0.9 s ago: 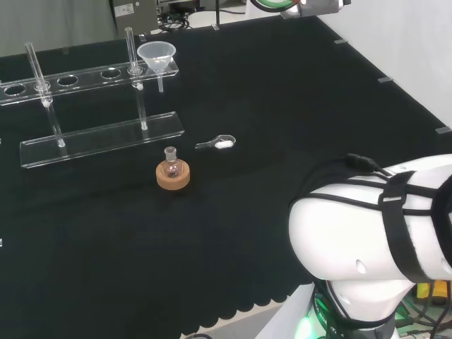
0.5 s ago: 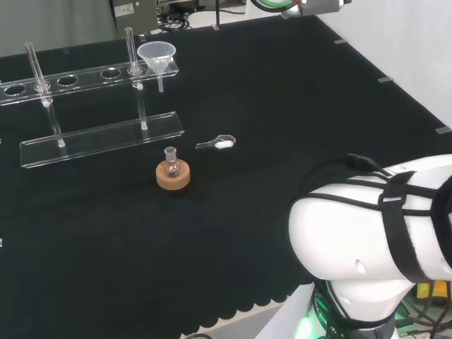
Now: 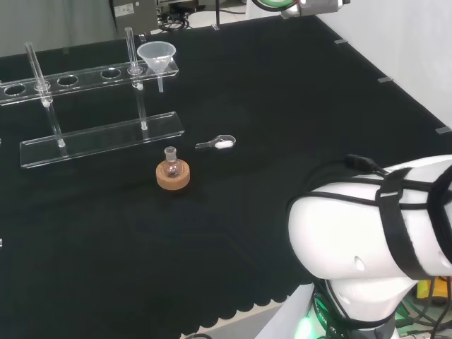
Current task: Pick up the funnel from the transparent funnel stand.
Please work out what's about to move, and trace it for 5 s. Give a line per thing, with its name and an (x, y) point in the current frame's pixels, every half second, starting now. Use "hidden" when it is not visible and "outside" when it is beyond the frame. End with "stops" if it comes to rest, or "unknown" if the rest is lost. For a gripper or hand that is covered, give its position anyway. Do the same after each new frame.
robot's hand: outside outside outside outside outside (142, 12) (133, 29) (128, 39) (132, 45) (135, 47) (136, 48)

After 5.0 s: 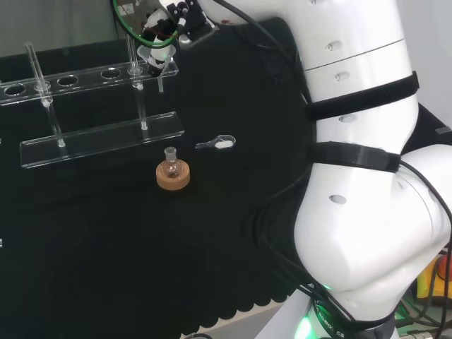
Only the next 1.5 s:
translucent plastic funnel: (157, 59) (157, 59) (157, 60) (156, 48)
robot's hand: (136, 48) (139, 50) (147, 50) (149, 41)

